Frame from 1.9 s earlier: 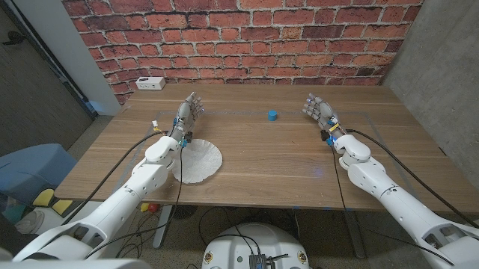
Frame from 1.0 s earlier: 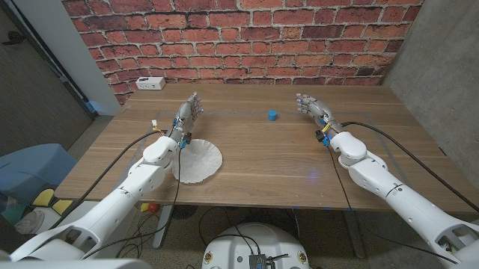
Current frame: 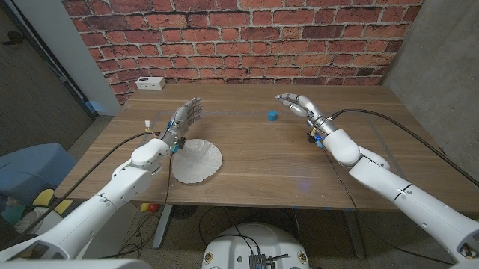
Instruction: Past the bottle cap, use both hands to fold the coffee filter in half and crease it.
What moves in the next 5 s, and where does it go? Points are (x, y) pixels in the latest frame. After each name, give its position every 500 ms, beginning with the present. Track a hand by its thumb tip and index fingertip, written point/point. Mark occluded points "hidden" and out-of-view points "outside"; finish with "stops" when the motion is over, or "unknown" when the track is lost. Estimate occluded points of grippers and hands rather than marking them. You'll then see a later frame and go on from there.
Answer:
left robot hand: (195, 103)/(200, 98) (192, 107)/(199, 102) (189, 105)/(198, 108) (187, 109)/(196, 112) (185, 112)/(193, 115) (182, 115)/(191, 117) (181, 119)/(189, 120) (180, 123)/(187, 124) (179, 127)/(185, 127) (178, 130)/(185, 130) (178, 131)/(187, 131)
right robot hand: (283, 102)/(276, 96) (273, 106)/(266, 100) (263, 113)/(255, 108) (255, 122)/(246, 118) (246, 132)/(237, 129) (237, 140)/(229, 139) (232, 149)/(224, 147) (227, 154)/(219, 153) (226, 158)/(214, 158) (223, 163)/(209, 164) (221, 165)/(208, 168)

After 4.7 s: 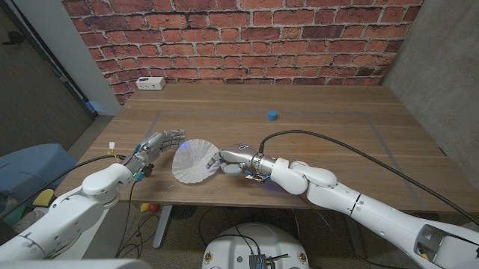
white coffee filter: (197, 161) (197, 159) (197, 158) (198, 157) (200, 157) (202, 158) (205, 158) (213, 154) (220, 150) stops
left robot hand: (178, 132)/(185, 131) (178, 130)/(188, 131) (178, 129)/(192, 131) (182, 132)/(193, 133) (187, 135)/(197, 137) (193, 136)/(204, 140) (197, 137)/(210, 143) (200, 137)/(212, 143) (202, 136)/(214, 142) (203, 135)/(216, 141) (210, 138)/(218, 142)
right robot hand: (222, 164)/(207, 167) (221, 166)/(208, 169) (219, 168)/(209, 171) (220, 167)/(211, 171) (221, 165)/(212, 168) (222, 163)/(213, 165) (224, 160)/(216, 160) (232, 152)/(225, 150) (239, 143)/(235, 140) (244, 133)/(236, 130) (242, 134)/(229, 131)

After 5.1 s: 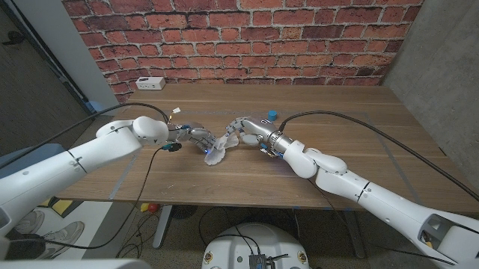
white coffee filter: (221, 148) (223, 150) (224, 151) (228, 150) (233, 150) stops
left robot hand: (211, 139)/(219, 142) (213, 137)/(219, 142) (214, 136)/(220, 141) (216, 136)/(222, 141) (217, 136)/(224, 137) (219, 125)/(221, 128) (228, 119)/(225, 130) (237, 127)/(230, 142) (238, 134)/(231, 148) (239, 135)/(234, 150) (238, 137)/(230, 153)
right robot hand: (242, 134)/(227, 132) (236, 140)/(221, 135) (231, 141)/(217, 136) (232, 138)/(223, 137) (236, 138)/(234, 137) (238, 138)/(236, 136) (239, 138)/(236, 136) stops

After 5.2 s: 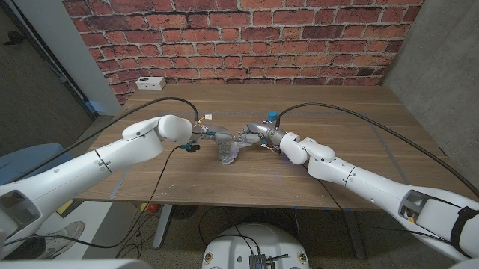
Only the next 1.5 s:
left robot hand: (238, 138)/(228, 155) (239, 138)/(231, 152) (241, 130)/(234, 141) (238, 122)/(237, 128)
right robot hand: (242, 137)/(239, 135) (243, 136)/(239, 135) (247, 131)/(241, 129) (252, 120)/(244, 114)

